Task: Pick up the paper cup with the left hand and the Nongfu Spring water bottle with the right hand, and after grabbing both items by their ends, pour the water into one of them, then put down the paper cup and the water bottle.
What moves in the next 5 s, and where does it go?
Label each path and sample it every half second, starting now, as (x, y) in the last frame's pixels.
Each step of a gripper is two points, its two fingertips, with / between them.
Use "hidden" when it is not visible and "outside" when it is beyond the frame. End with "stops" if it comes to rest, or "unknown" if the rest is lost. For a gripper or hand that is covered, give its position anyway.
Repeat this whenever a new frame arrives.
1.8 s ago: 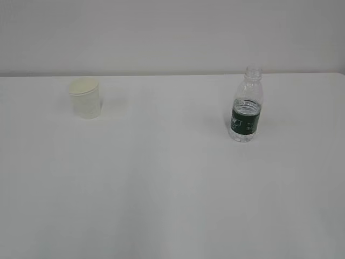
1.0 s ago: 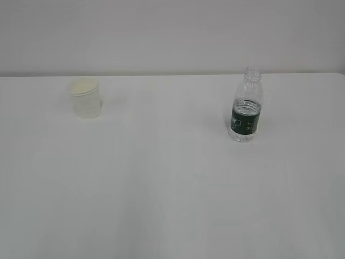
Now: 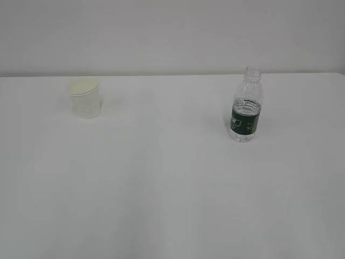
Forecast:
robot's left gripper: outside outside outside outside outside outside/(14, 50) (31, 69)/(53, 71) (43, 78)/(62, 81) (58, 105)/(76, 108) (58, 107)/(77, 110) (50, 106)/(75, 109)
robot's right gripper: outside outside outside outside outside outside (296, 86)/(328, 80) (284, 124)/(312, 122) (280, 142)/(309, 138) (260, 138)/(290, 134) (245, 134)/(272, 129)

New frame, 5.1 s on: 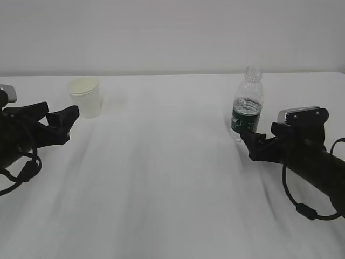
clear water bottle with green label: (247, 106) (247, 106) (247, 106) (248, 105) (249, 104) (249, 104) (250, 104) (254, 104) (259, 104) (266, 106) (271, 109)
robot's left gripper: (49, 106)/(74, 108) (48, 122)/(73, 123) (53, 132)/(78, 134) (53, 132)/(78, 134) (53, 132)/(78, 134) (53, 132)/(78, 134) (53, 132)/(78, 134) (53, 132)/(78, 134) (59, 133)/(83, 136) (57, 133)/(80, 135) (67, 116)/(95, 120)
robot's right gripper: (243, 134)/(270, 129) (236, 129)/(261, 124) (230, 120)/(254, 116) (228, 120)/(251, 116) (228, 117)/(249, 114) (230, 117)/(246, 114) (228, 118)/(244, 115) (227, 119)/(240, 116) (234, 123)/(248, 118) (248, 126)/(264, 121) (248, 128)/(264, 123)

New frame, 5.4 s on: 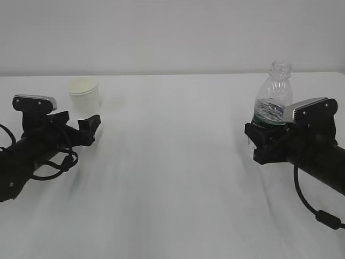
white paper cup: (85, 98) (86, 97) (86, 97) (86, 97) (87, 97) (88, 97) (89, 97) (89, 98) (97, 104) (120, 113) (143, 123)
robot's left gripper: (69, 116)/(96, 118) (68, 106)/(94, 108) (75, 105)/(100, 107) (78, 99)/(102, 101) (80, 92)/(103, 94) (81, 92)/(103, 95) (82, 93)/(103, 95) (86, 93)/(102, 95) (80, 90)/(97, 92) (117, 98)/(130, 107) (150, 118)/(160, 130)

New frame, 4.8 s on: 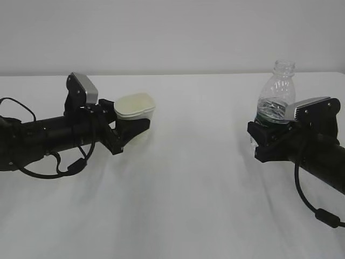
white paper cup: (134, 119) (157, 131) (176, 136) (191, 140) (204, 147) (209, 150) (216, 152) (212, 151) (217, 151) (218, 150) (221, 147)
clear water bottle with green label: (274, 107) (277, 101) (280, 97) (285, 98) (289, 102) (287, 110) (288, 110) (288, 107) (289, 107) (290, 108) (289, 110)
robot's left gripper: (138, 111)/(148, 123) (164, 124)/(173, 138) (181, 125)/(189, 140) (198, 132)/(206, 149) (206, 136)/(214, 153) (214, 141)/(221, 159) (217, 137)/(226, 154) (214, 139)/(224, 154) (220, 139)/(229, 155) (220, 139)/(229, 156) (225, 136)/(234, 153)
robot's right gripper: (250, 127)/(266, 122) (249, 129)/(264, 123) (255, 115)/(272, 109) (260, 112)/(277, 105) (268, 129)/(285, 120) (269, 134)/(285, 121) (277, 131)/(291, 115) (281, 124)/(294, 107) (283, 124)/(296, 106) stops

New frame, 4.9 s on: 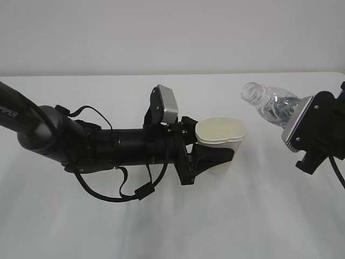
white paper cup: (220, 146) (229, 153) (230, 154) (229, 158) (228, 159) stops
robot's left gripper: (223, 135)/(232, 152) (232, 142)/(242, 160) (232, 143)/(241, 161) (230, 148)/(240, 165) (230, 148)/(240, 165) (231, 149)/(240, 167) stops
robot's right gripper: (285, 124)/(295, 105) (285, 122)/(295, 102) (286, 122)/(295, 102) (286, 119)/(294, 99) (287, 119)/(294, 99) (291, 118)/(297, 97) (294, 114)/(299, 94) (297, 114)/(302, 93) (295, 112)/(300, 91) stops

